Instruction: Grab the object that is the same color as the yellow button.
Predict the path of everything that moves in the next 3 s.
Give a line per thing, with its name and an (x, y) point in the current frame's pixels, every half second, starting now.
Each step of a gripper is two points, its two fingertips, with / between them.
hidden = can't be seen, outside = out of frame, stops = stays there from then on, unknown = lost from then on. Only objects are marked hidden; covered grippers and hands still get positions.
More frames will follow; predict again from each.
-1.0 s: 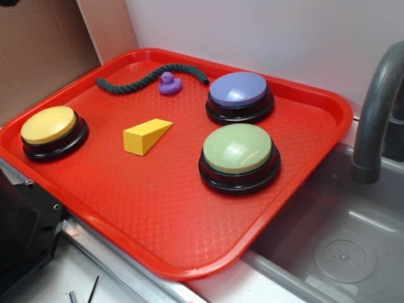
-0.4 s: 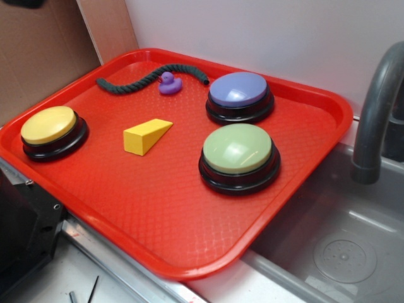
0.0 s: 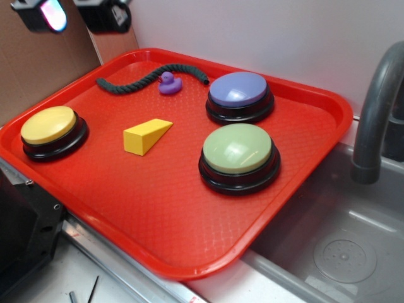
yellow wedge block: (145, 136) (145, 136) (145, 136) (145, 135) (145, 135) (121, 105) (81, 55)
robot's right gripper: (56, 31)/(106, 29) (90, 88)/(131, 92) (115, 122)/(155, 127) (118, 134)/(155, 145) (128, 139)/(157, 145) (123, 126)/(150, 133) (60, 52)/(85, 54)

